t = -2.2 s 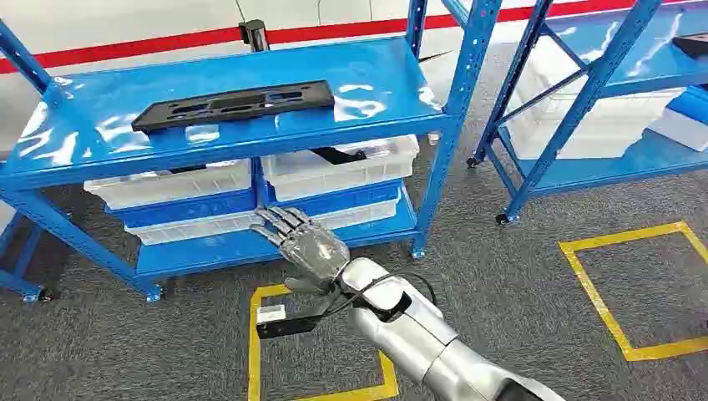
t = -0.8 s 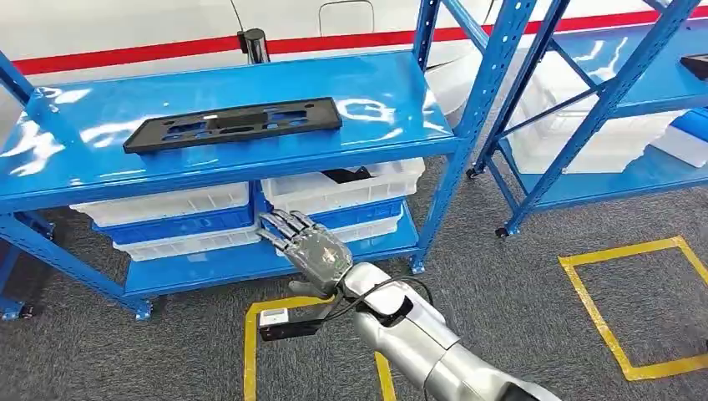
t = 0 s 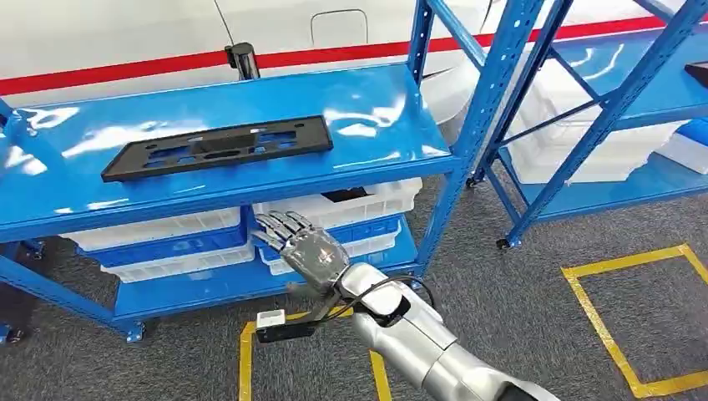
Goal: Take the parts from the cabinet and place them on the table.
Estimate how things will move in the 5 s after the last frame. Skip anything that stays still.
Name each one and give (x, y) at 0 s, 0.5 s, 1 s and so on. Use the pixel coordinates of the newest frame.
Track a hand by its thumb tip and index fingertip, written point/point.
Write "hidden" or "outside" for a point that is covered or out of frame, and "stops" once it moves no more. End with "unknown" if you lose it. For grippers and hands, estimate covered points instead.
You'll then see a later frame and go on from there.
black license plate bracket: (219, 147) (210, 167) (211, 185) (210, 204) (196, 225) (200, 243) (204, 261) (207, 271) (204, 271) (203, 270) (208, 262)
right robot hand: (288, 287)/(252, 233) (289, 286)/(254, 231) (289, 286)/(253, 231) (283, 285)/(245, 231) (268, 286)/(226, 231) (248, 298)/(199, 245) (228, 310)/(172, 259) (211, 324)/(149, 277) (201, 333)/(142, 280) (211, 316)/(164, 255) (221, 293)/(188, 242)

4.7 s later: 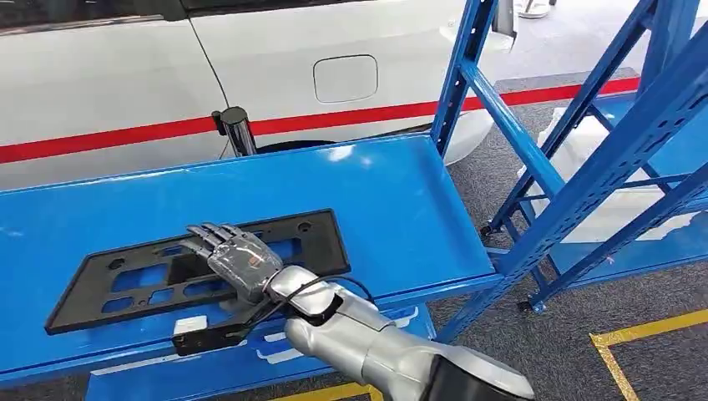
black license plate bracket: (204, 269) (212, 258) (220, 246) (218, 224) (219, 170) (244, 128) (279, 107) (320, 102) (362, 96) (337, 105) (310, 119)
right robot hand: (220, 304)/(179, 241) (222, 286)/(194, 242) (224, 268)/(209, 242) (230, 238)/(221, 222) (250, 183)/(241, 162) (278, 141)/(274, 122) (315, 118)/(312, 103) (357, 108)/(355, 96) (398, 99)/(398, 90) (379, 106)/(377, 95) (359, 122)/(356, 109)

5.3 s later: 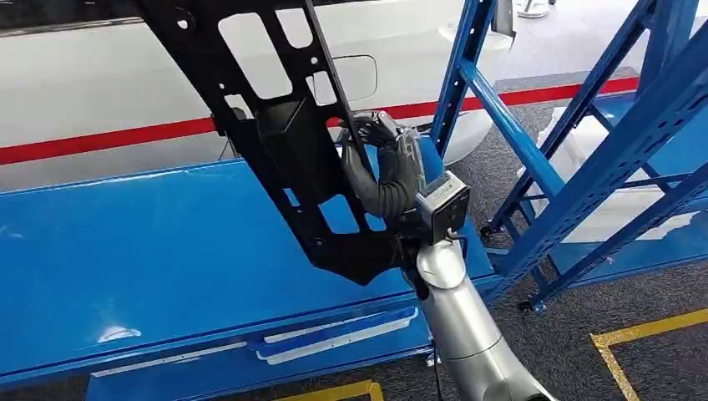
black license plate bracket: (292, 132) (294, 132) (296, 136) (295, 144) (297, 154) (297, 159) (297, 163) (298, 172) (295, 182) (292, 191) (288, 197)
right robot hand: (347, 140)/(342, 127) (349, 140)/(343, 129) (350, 144)/(343, 133) (349, 151)/(342, 140) (350, 160)/(344, 148) (351, 166)/(345, 154) (352, 172)/(346, 160) (354, 182)/(347, 170) (352, 191)/(346, 179) (349, 198)/(343, 186) (346, 204)/(339, 191)

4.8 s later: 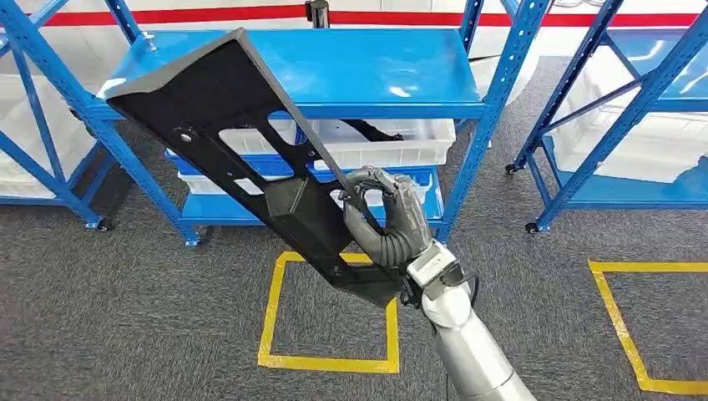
black license plate bracket: (290, 196) (285, 199) (287, 205) (285, 204) (284, 208) (280, 209) (290, 208) (291, 211) (293, 214) (294, 217) (300, 220)
right robot hand: (347, 203)/(341, 191) (343, 205)/(336, 192) (345, 212)/(340, 197) (344, 212)/(339, 197) (346, 216)/(340, 201) (349, 213)/(343, 198) (358, 211)/(352, 196) (361, 211)/(355, 197) (363, 213)/(357, 198) (363, 215)/(357, 201) (367, 216)/(362, 202)

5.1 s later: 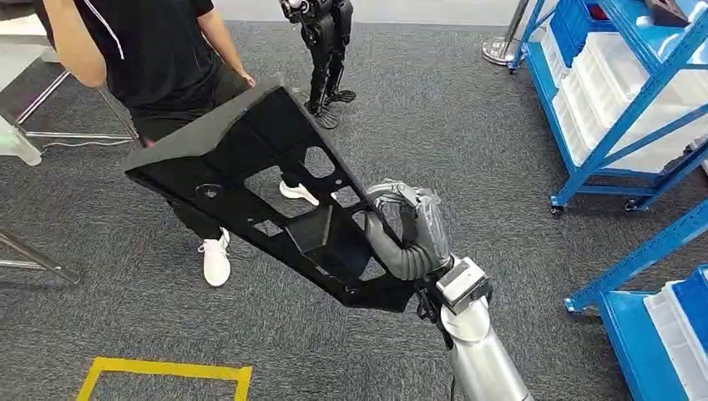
black license plate bracket: (301, 220) (292, 222) (297, 226) (308, 225) (318, 226) (319, 228) (319, 229) (317, 228) (317, 226) stops
right robot hand: (368, 216)/(363, 203) (361, 214)/(355, 199) (364, 214)/(359, 200) (373, 212)/(367, 199) (382, 215)/(376, 201) (384, 217)/(378, 202) (384, 218)/(379, 202) (382, 216)/(376, 200) stops

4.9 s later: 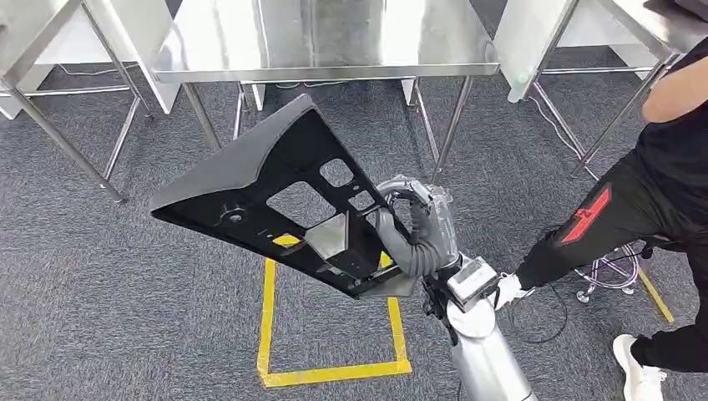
black license plate bracket: (316, 223) (316, 219) (316, 216) (315, 214) (312, 215) (310, 214) (312, 212) (315, 209) (313, 184) (300, 158) (287, 145)
right robot hand: (382, 210)/(376, 195) (380, 208)/(374, 192) (378, 205)/(373, 190) (378, 204)/(372, 188) (375, 204)/(369, 187) (371, 202)/(366, 186) (371, 201)/(365, 186) (372, 198)/(367, 184) (365, 174)/(360, 160) (347, 147)/(342, 132) (330, 130)/(325, 114)

